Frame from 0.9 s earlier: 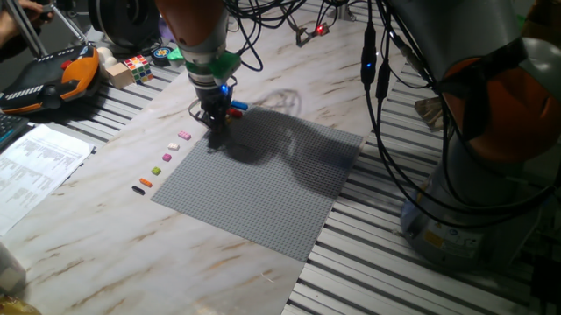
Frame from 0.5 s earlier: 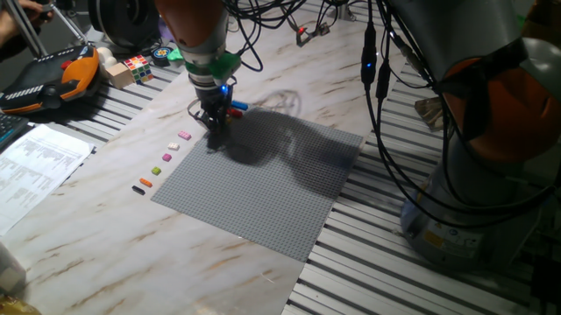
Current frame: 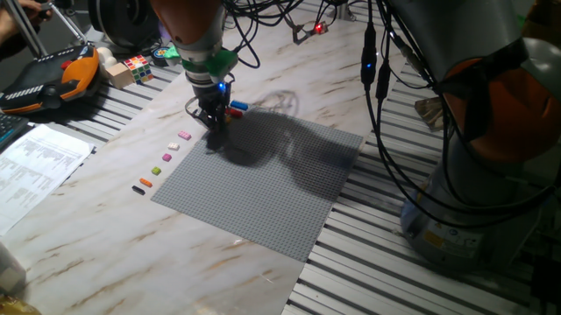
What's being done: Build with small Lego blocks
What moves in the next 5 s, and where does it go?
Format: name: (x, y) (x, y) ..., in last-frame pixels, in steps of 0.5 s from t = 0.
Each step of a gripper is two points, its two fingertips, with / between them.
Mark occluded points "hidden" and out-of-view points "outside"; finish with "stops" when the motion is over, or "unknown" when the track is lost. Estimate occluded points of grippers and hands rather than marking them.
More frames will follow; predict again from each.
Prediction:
gripper: (216, 129)/(222, 122) (216, 125)/(218, 123) (217, 126)/(217, 126) (217, 127)/(217, 127) (218, 127)/(218, 127) (218, 123)/(218, 123) (217, 119)/(217, 119) (217, 109)/(218, 109) (220, 98)/(220, 98) stops

